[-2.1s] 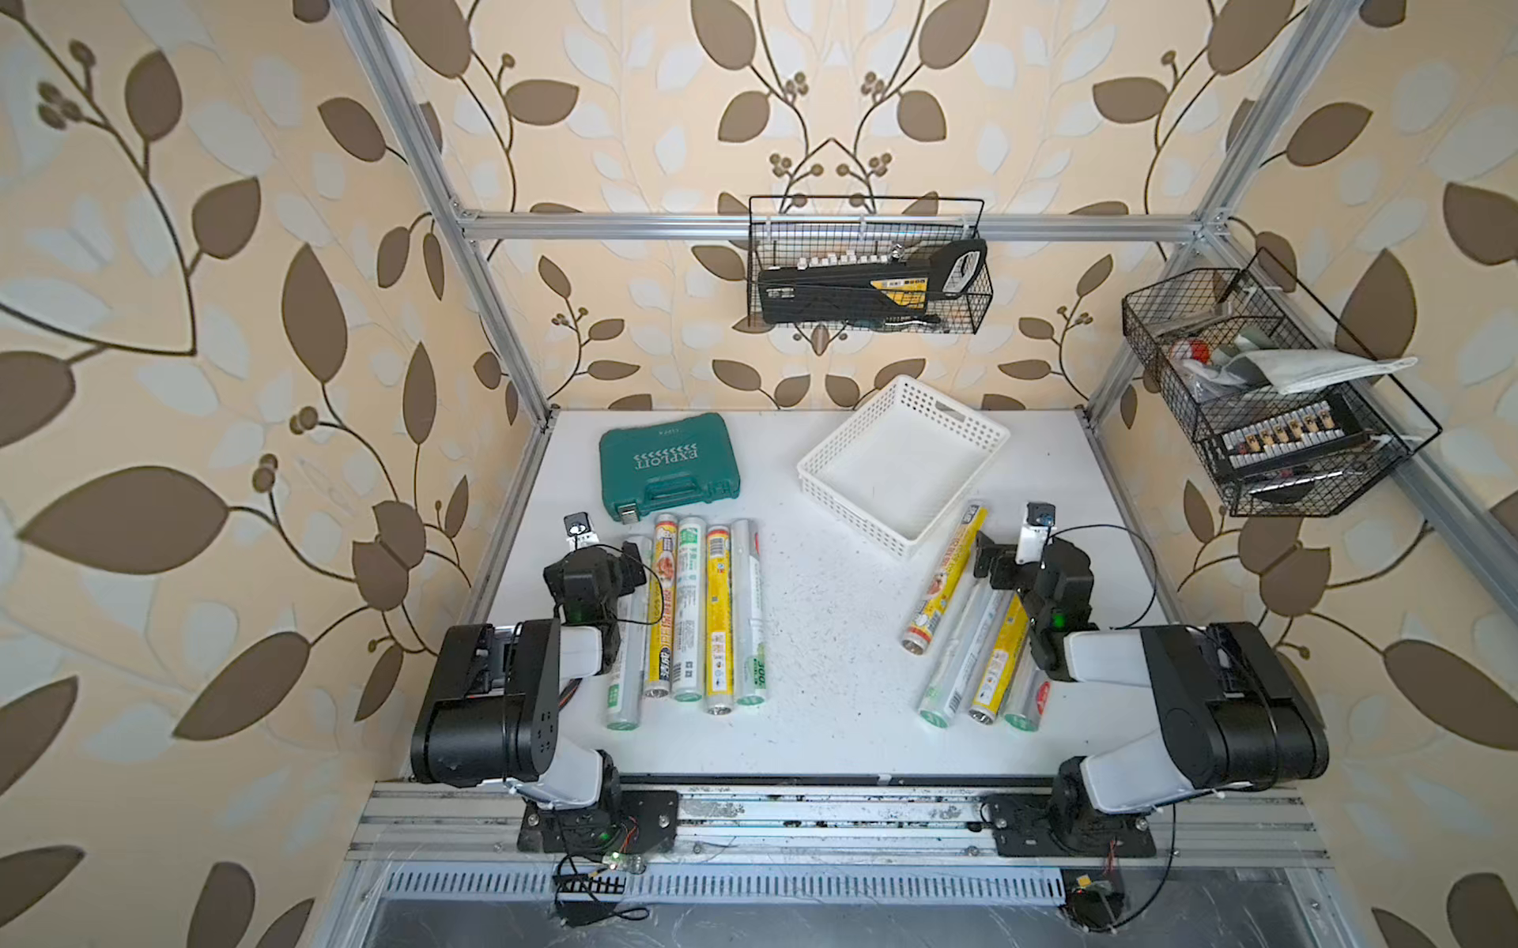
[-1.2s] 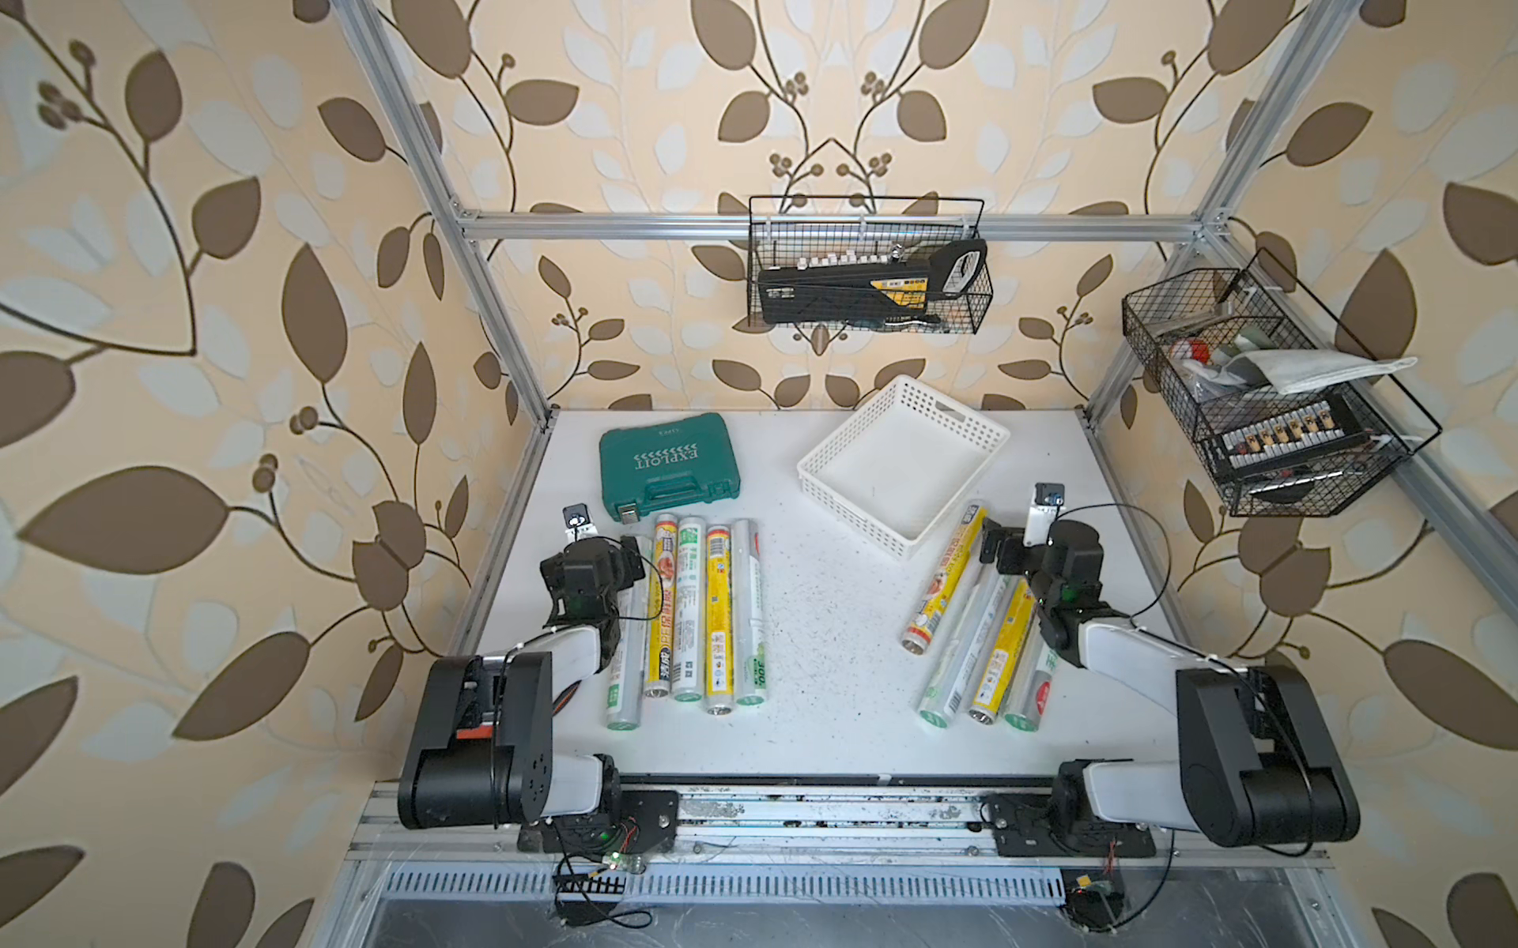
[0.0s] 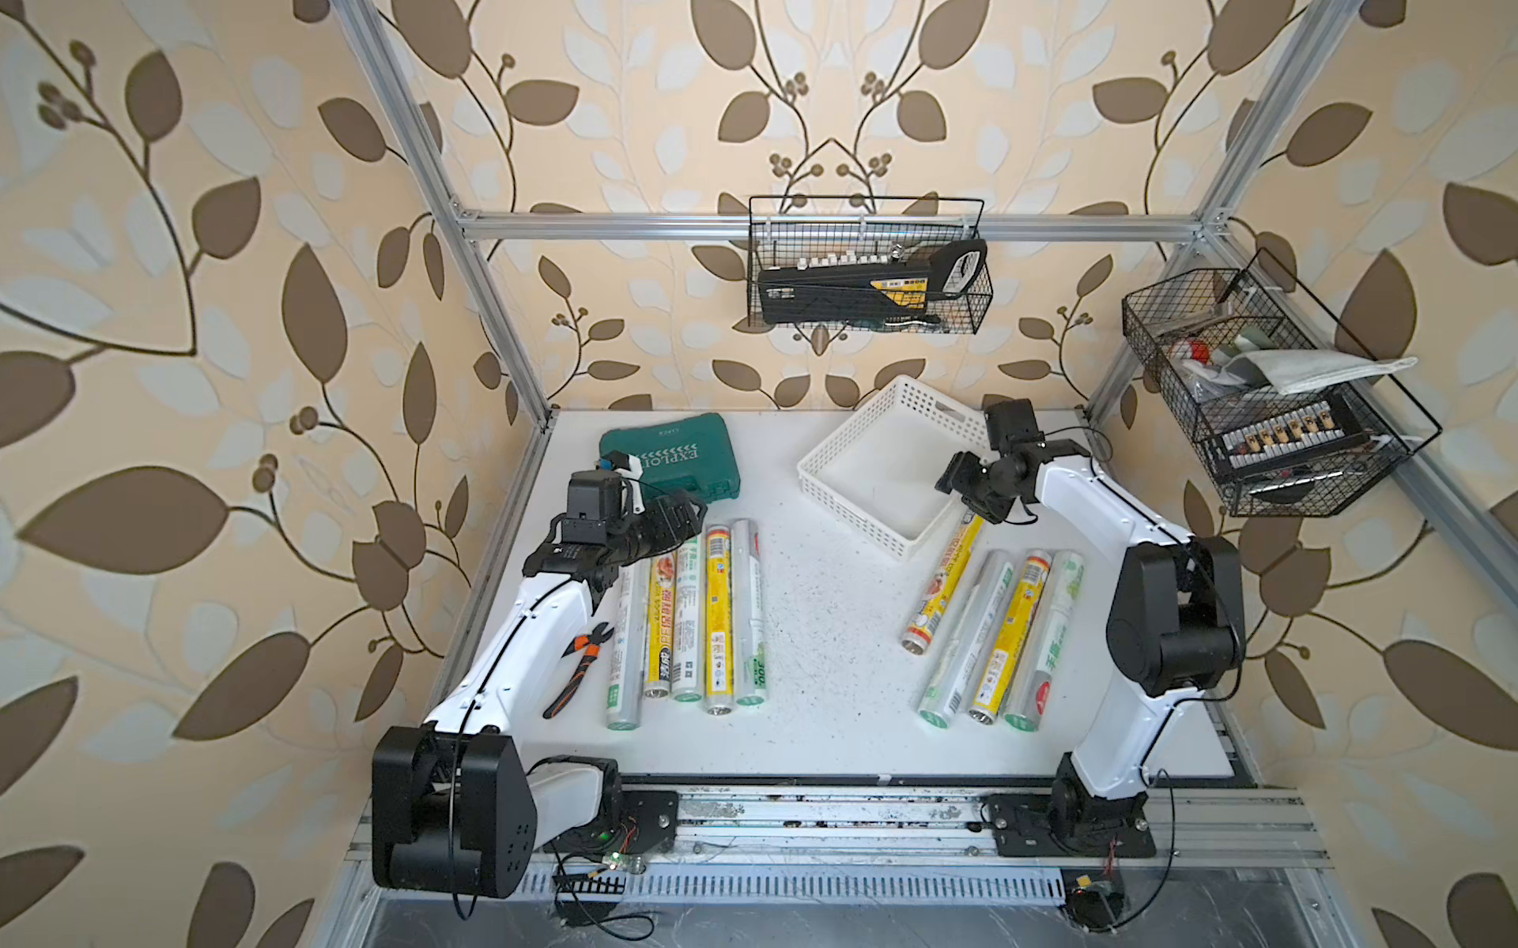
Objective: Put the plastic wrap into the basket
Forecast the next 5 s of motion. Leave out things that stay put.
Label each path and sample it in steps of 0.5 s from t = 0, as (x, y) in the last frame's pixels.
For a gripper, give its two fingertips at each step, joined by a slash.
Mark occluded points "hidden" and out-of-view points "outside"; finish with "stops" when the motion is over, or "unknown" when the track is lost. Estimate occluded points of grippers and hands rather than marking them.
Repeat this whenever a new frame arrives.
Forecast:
white plastic basket: (901, 462) (901, 462) (896, 466) (887, 481) (861, 505) (850, 536) (847, 561) (848, 576) stops
robot's left gripper: (657, 528)/(703, 506) (656, 534)/(702, 510) (660, 538)/(707, 514) (665, 542)/(713, 517) (679, 554)/(727, 531) (684, 570)/(733, 548) (692, 605)/(742, 583) (692, 618)/(744, 597) stops
robot's right gripper: (939, 485)/(971, 506) (943, 483)/(962, 495) (948, 487)/(956, 492) (949, 496)/(954, 499) (931, 515)/(936, 518) (923, 549)/(928, 551) (922, 571)/(927, 573) (927, 589)/(930, 590) (927, 594)/(939, 597) (942, 565)/(968, 572) (954, 569)/(981, 582)

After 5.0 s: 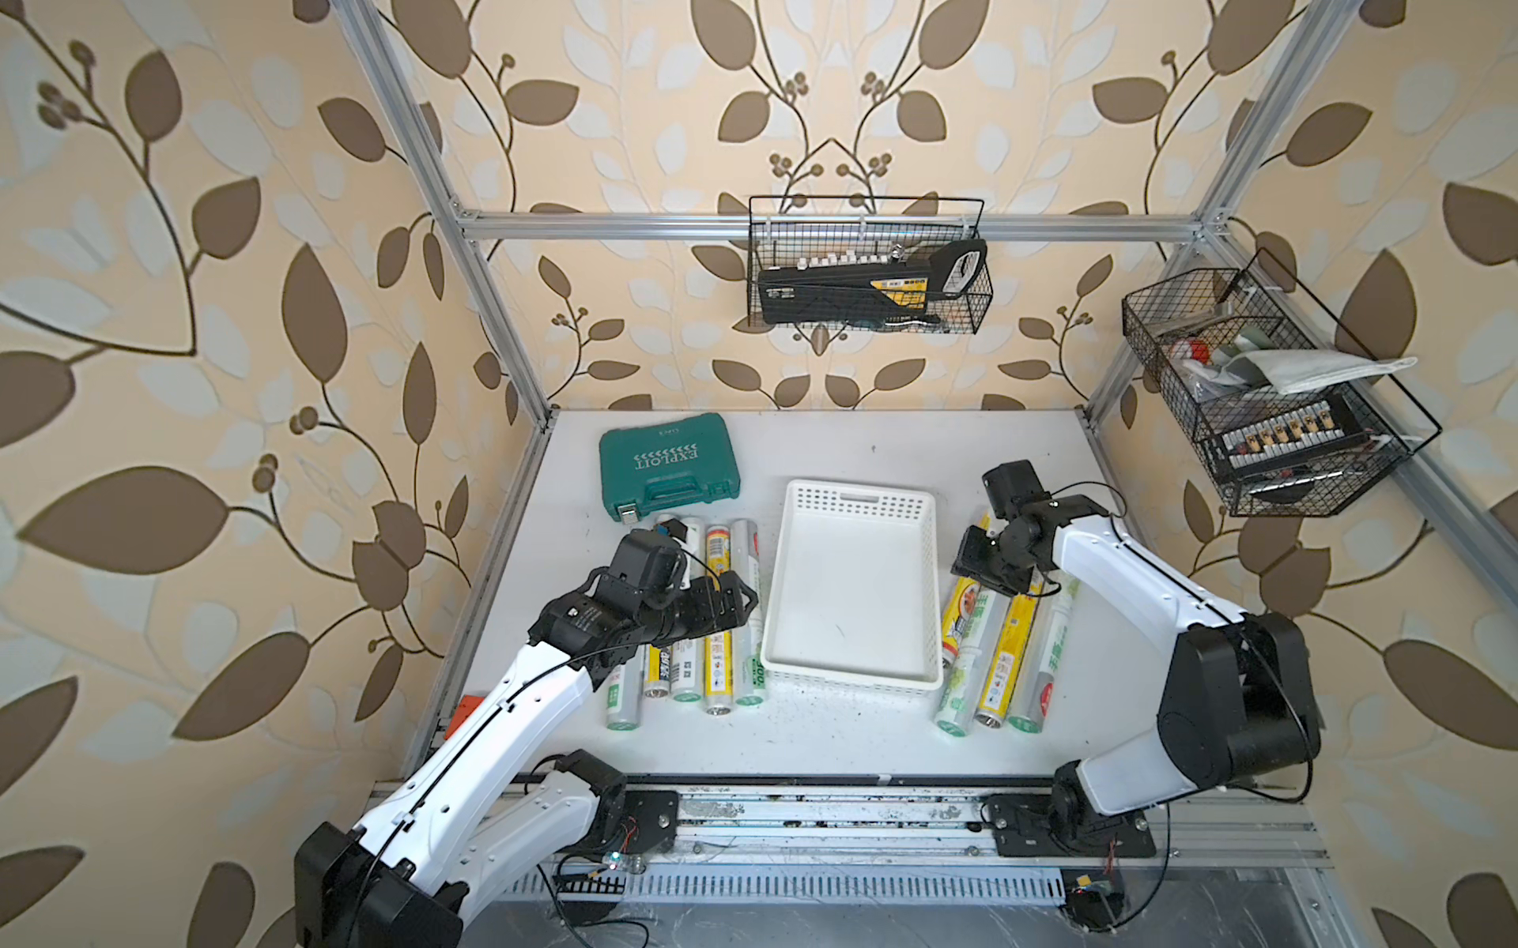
yellow wrap roll with red end: (965, 588) (965, 588) (965, 588) (963, 588) (973, 557) (958, 544) (902, 572) (899, 583) (905, 590) (913, 587) (920, 585)
robot's right gripper: (954, 569)/(981, 582) (950, 571)/(978, 586) (946, 578)/(974, 592) (944, 580)/(968, 593) (963, 558)/(985, 567) (938, 526)/(960, 536) (879, 564)/(899, 573) (883, 587)/(905, 595) (893, 586)/(916, 591) (901, 588)/(924, 590) (905, 587)/(935, 586)

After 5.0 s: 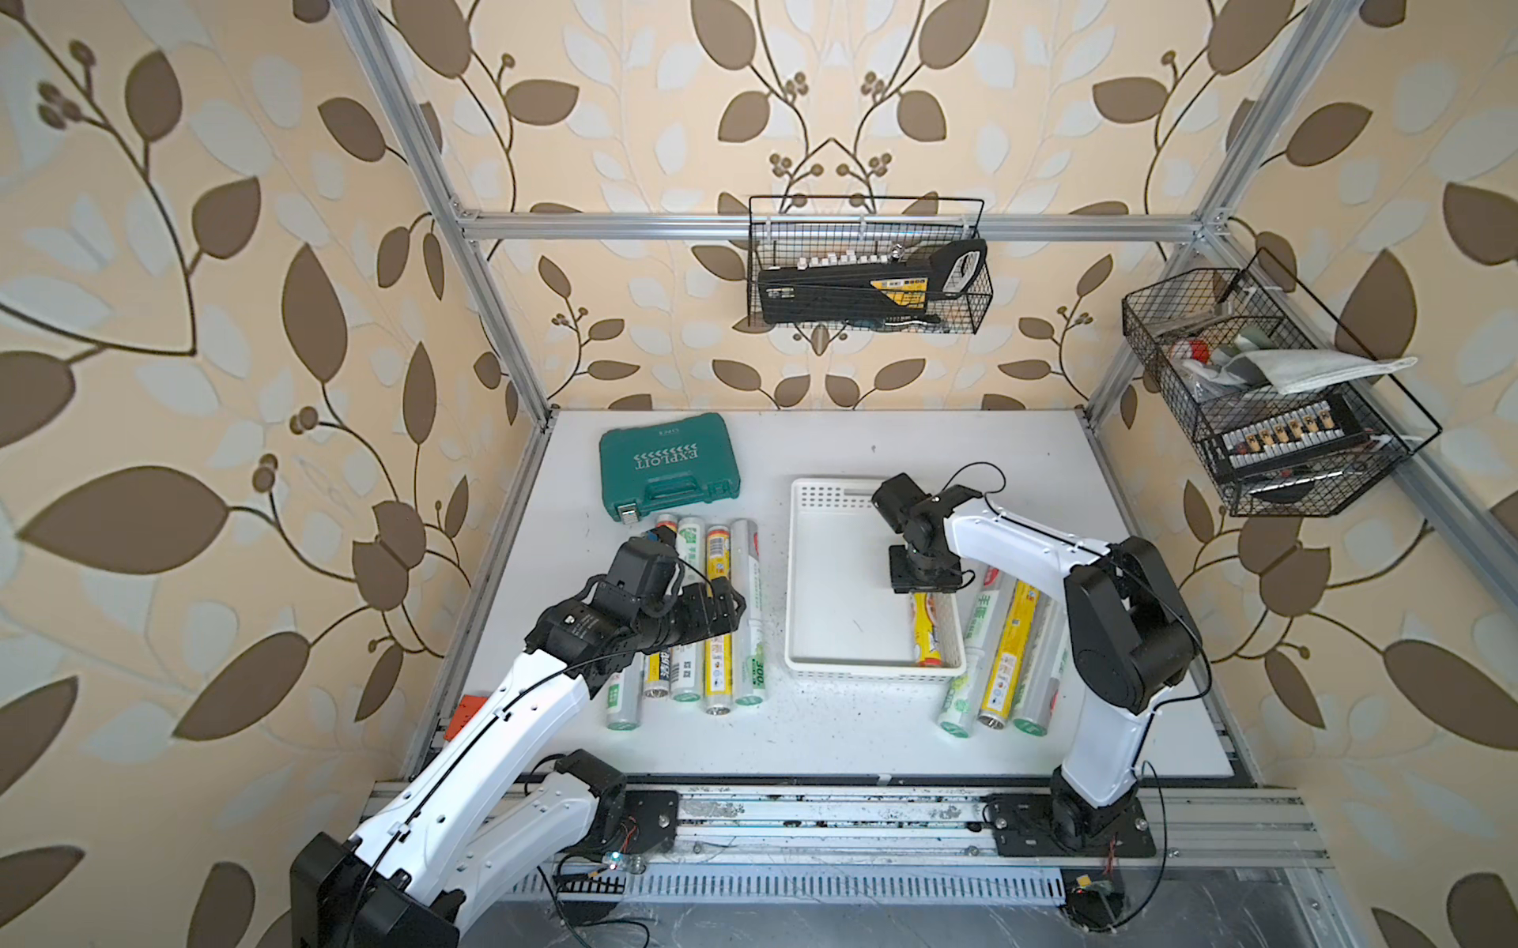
white and green wrap roll: (747, 611) (747, 611) (747, 611) (747, 611) (748, 611) (749, 611) (754, 610) (759, 609) (759, 571) (816, 550) (857, 560)
robot's left gripper: (687, 620)/(743, 604) (683, 622)/(739, 605) (685, 607)/(745, 592) (715, 611)/(774, 603) (724, 620)/(768, 615) (733, 617)/(768, 613) (741, 617)/(776, 614) (745, 616)/(775, 613) (742, 575)/(774, 571) (806, 548)/(839, 547) (843, 557)/(875, 555)
robot's right gripper: (905, 587)/(935, 586) (894, 570)/(925, 571) (900, 581)/(931, 582) (905, 582)/(935, 583) (921, 575)/(952, 578) (940, 570)/(972, 574) (942, 570)/(974, 575) (944, 571)/(976, 576) (964, 568)/(996, 577) stops

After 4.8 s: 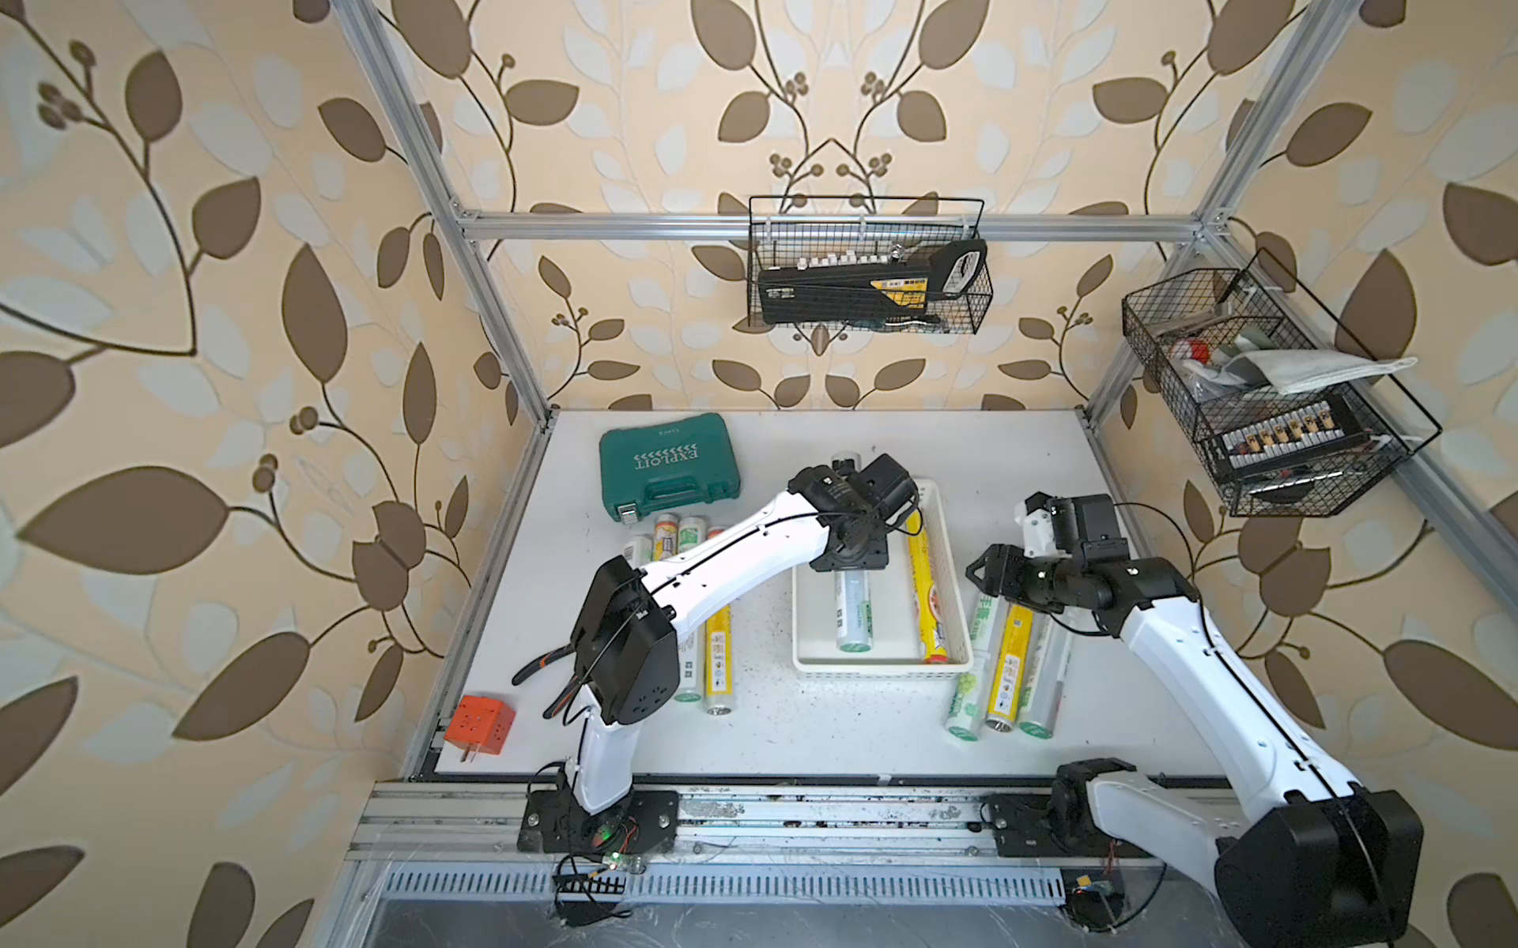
white and green wrap roll: (851, 557) (865, 564) (877, 574) (890, 578) stops
robot's left gripper: (835, 555)/(867, 553) (850, 562)/(882, 560) (862, 576)/(892, 574) (878, 585)/(907, 582) (882, 585)/(913, 581) (883, 582)/(920, 576) (875, 568)/(920, 561) (815, 544)/(880, 537) (748, 544)/(817, 535) stops
robot's right gripper: (968, 572)/(999, 583) (961, 576)/(990, 588) (958, 577)/(987, 589) (957, 578)/(987, 590) (957, 579)/(986, 591) (957, 580)/(986, 592) (971, 582)/(1004, 597) (986, 591)/(1022, 609) (978, 610)/(1014, 630) (972, 619)/(1007, 639) (967, 621)/(1002, 640)

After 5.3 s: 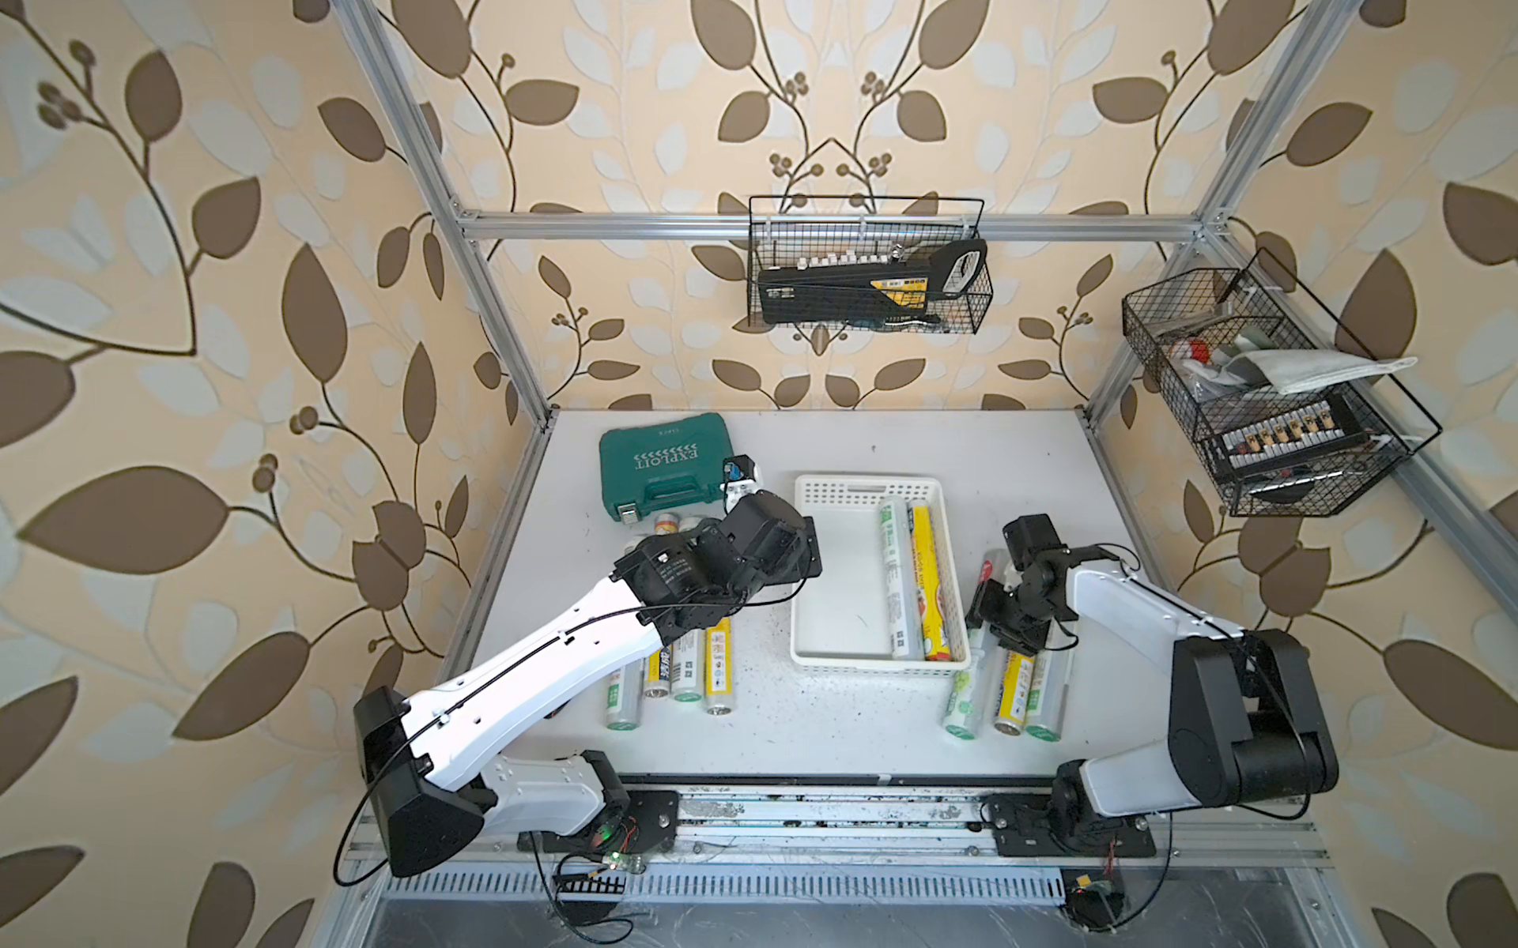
pale green wrap roll with red label: (977, 642) (998, 623) (1019, 603) (997, 586) (946, 571) (899, 560) (875, 559) (871, 571) (868, 581) stops
robot's left gripper: (743, 545)/(811, 536) (746, 546)/(814, 538) (746, 547)/(814, 538) (744, 546)/(813, 538) (726, 545)/(795, 535) (703, 555)/(773, 545) (686, 557)/(756, 545) (689, 556)/(760, 545) stops
robot's right gripper: (966, 624)/(999, 643) (971, 623)/(999, 639) (1001, 591)/(1030, 605) (1000, 566)/(1030, 579) (927, 541)/(958, 547) (881, 545)/(910, 550) (863, 542)/(890, 547) (857, 552)/(885, 557) (857, 570)/(884, 574) stops

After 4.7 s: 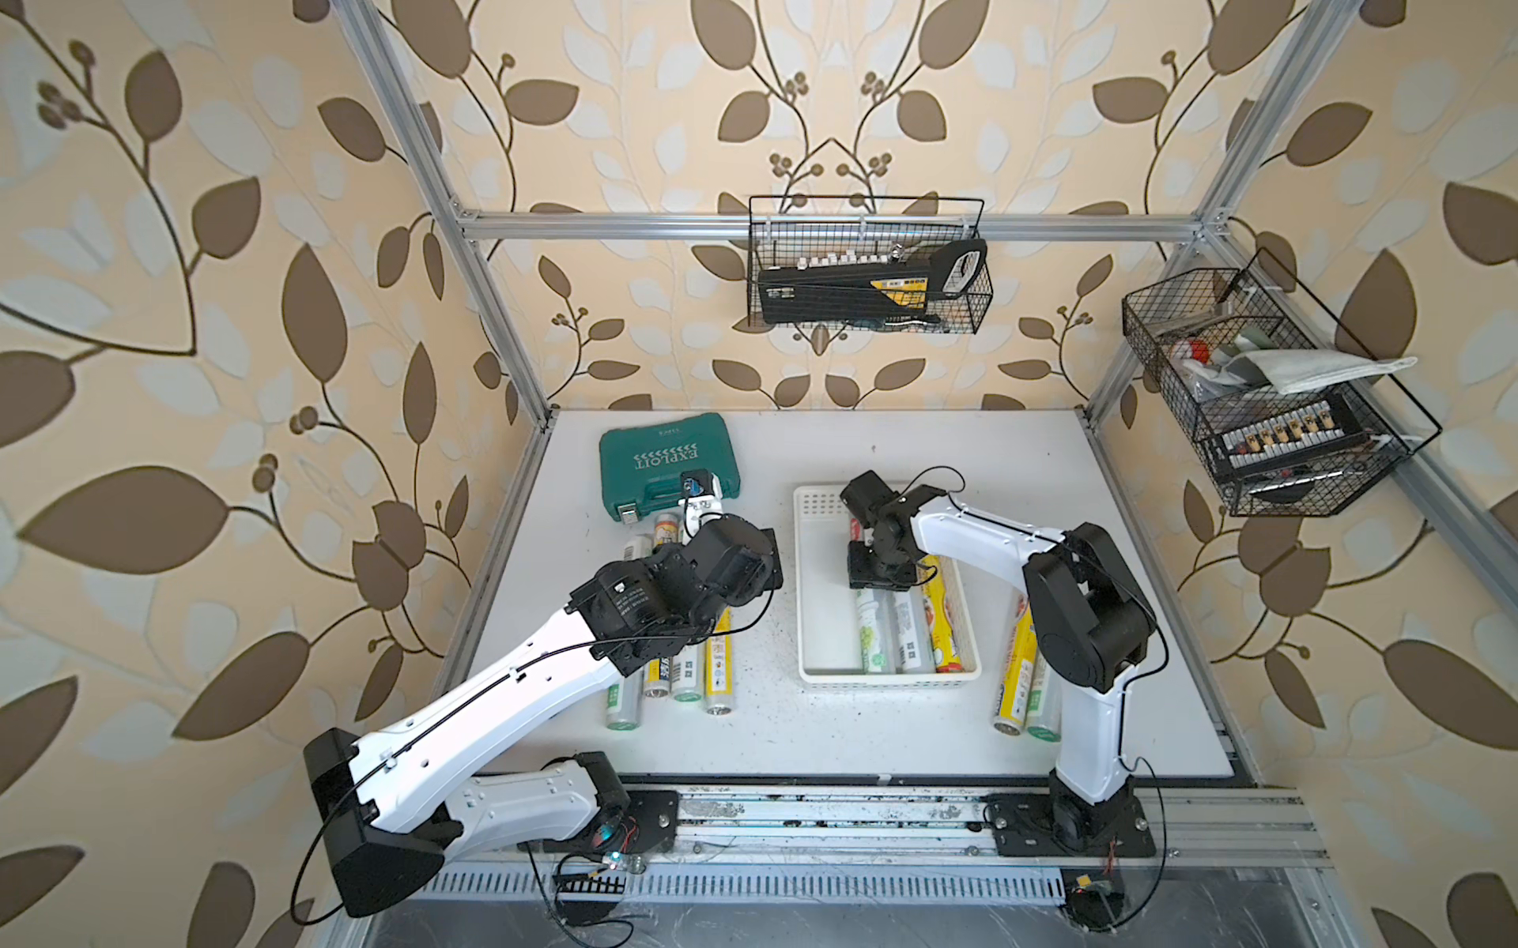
pale green wrap roll with red label: (868, 588) (868, 588) (865, 588) (861, 588) (857, 588) (848, 590) (829, 590) (815, 590) stops
yellow and white wrap roll: (719, 619) (719, 619) (719, 619) (719, 619) (719, 619) (719, 619) (722, 619) (729, 619) (734, 619) (739, 596) (745, 559)
robot's left gripper: (698, 551)/(768, 541) (698, 552)/(769, 543) (700, 557)/(770, 549) (678, 588)/(744, 578) (693, 604)/(745, 594) (706, 617)/(753, 608) (710, 620)/(755, 611) (716, 626)/(754, 619) (725, 626)/(752, 621) (723, 615)/(748, 610) (736, 567)/(763, 562)
robot's right gripper: (855, 584)/(882, 585) (861, 570)/(900, 568) (882, 575)/(922, 572) (909, 566)/(947, 571) (933, 567)/(965, 580) (931, 570)/(962, 582) (926, 571)/(956, 583) (914, 574)/(944, 585) (913, 578)/(943, 589) (924, 573)/(956, 584) (939, 572)/(971, 584)

